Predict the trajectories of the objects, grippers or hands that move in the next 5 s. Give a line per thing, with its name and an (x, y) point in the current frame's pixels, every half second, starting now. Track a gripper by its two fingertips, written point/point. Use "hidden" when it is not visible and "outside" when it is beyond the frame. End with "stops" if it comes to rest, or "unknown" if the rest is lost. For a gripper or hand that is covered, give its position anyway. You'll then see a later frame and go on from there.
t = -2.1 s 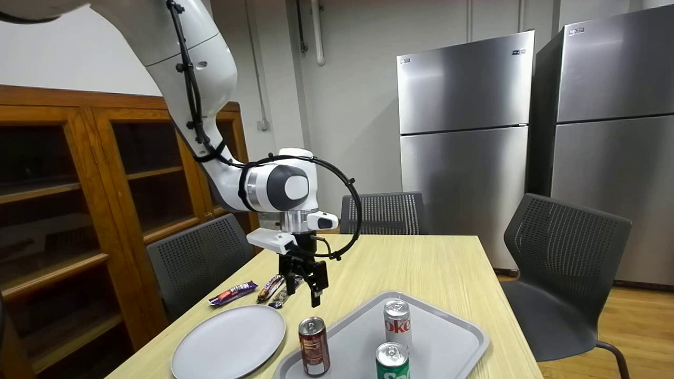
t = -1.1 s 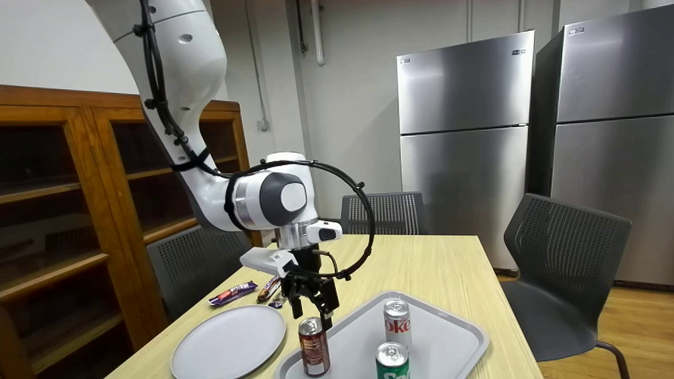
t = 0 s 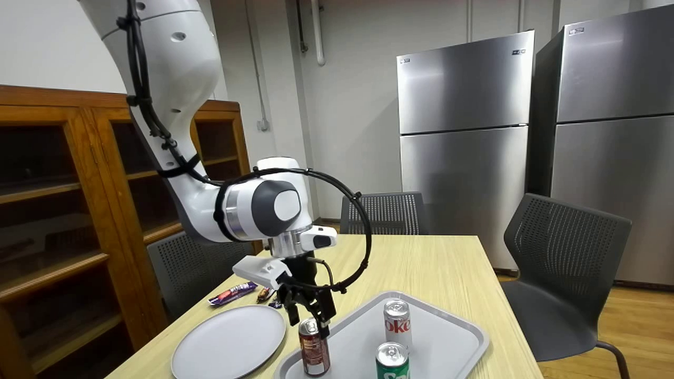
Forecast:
dark red soda can: (314, 346) (314, 346) (314, 346) (310, 344) (298, 334) (283, 322) (273, 317) (262, 309) (251, 302) (242, 299) (238, 302)
gripper: (325, 335)/(296, 325) (327, 338)/(298, 327) (329, 338)/(302, 328) (323, 336)/(304, 329) (309, 321)/(290, 317) (288, 307)/(271, 304) (281, 302)/(265, 300) (269, 289)/(252, 288) (256, 285)/(239, 284) (248, 286)/(232, 286) (242, 289)/(226, 288)

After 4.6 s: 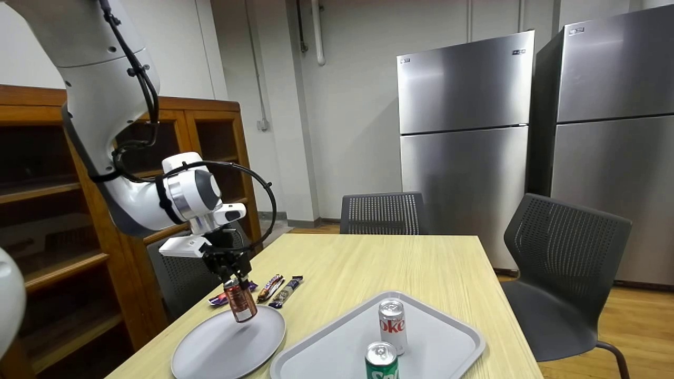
dark red soda can: (240, 300) (237, 303) (234, 306) (234, 309) stops
gripper: (247, 286)/(230, 286) (241, 290)/(225, 288) (241, 293)/(225, 292) (241, 296)/(225, 294) (245, 293)/(221, 291) (249, 289)/(225, 287) (260, 280)/(237, 278) (271, 278)/(248, 275) (284, 282)/(260, 277) (303, 288)/(279, 280) (317, 297)/(294, 288)

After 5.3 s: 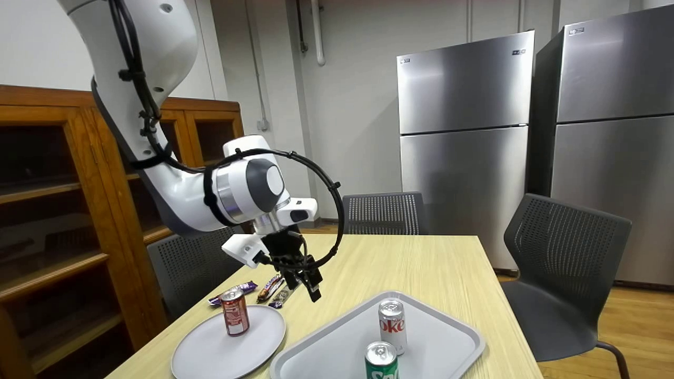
gripper: (317, 297)/(294, 288) (317, 298)/(294, 288) (328, 299)/(303, 288) (350, 299)/(322, 287) (365, 303)/(337, 290) (384, 315)/(355, 299) (399, 330)/(368, 312) (407, 344)/(375, 324) (407, 359)/(375, 338) (406, 369)/(374, 347) (404, 372)/(372, 350)

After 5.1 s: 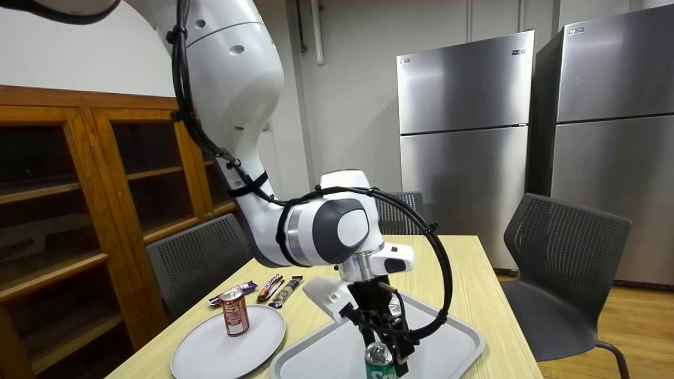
green Sprite can: (382, 374) (381, 371) (378, 367) (367, 344) (343, 320) (308, 305) (282, 301) (264, 301) (256, 304) (257, 307) (259, 311)
gripper: (403, 372)/(372, 350) (398, 373)/(376, 357) (396, 368)/(375, 354) (384, 339)/(364, 328) (357, 313)/(338, 305) (322, 298)/(304, 292) (291, 294)/(274, 289) (272, 292)/(256, 288) (268, 296)/(252, 292) (269, 299)/(254, 296) (271, 303)/(256, 299)

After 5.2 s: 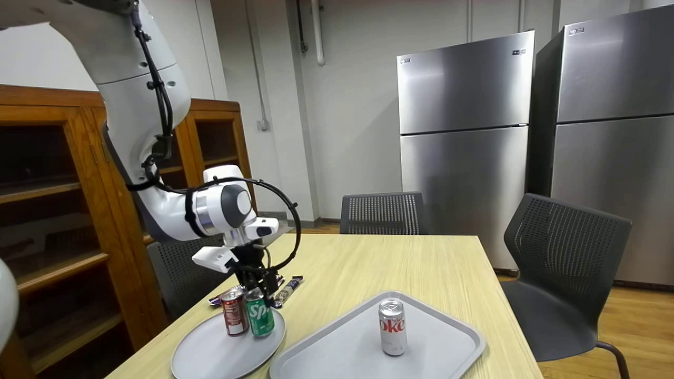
gripper: (271, 305)/(257, 301) (276, 301)/(255, 296) (285, 292)/(263, 286) (300, 280)/(279, 274) (321, 273)/(300, 265) (344, 274)/(323, 263) (369, 283)/(345, 269) (386, 294)/(361, 277) (392, 299)/(368, 282) (399, 306)/(375, 290) (404, 315)/(380, 298)

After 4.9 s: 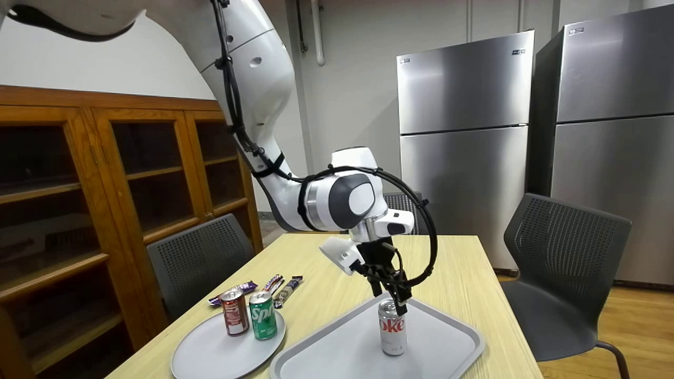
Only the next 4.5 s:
silver Diet Coke can: (393, 326) (393, 326) (392, 326) (389, 322) (371, 317) (342, 313) (314, 317) (288, 321) (261, 323) (240, 324)
gripper: (403, 312)/(379, 296) (404, 320)/(380, 303) (400, 325)/(384, 312) (400, 322)/(384, 311) (380, 310)/(364, 300) (349, 307)/(334, 297) (324, 313)/(307, 304) (290, 317)/(274, 308) (264, 319)/(248, 310) (245, 318)/(230, 310)

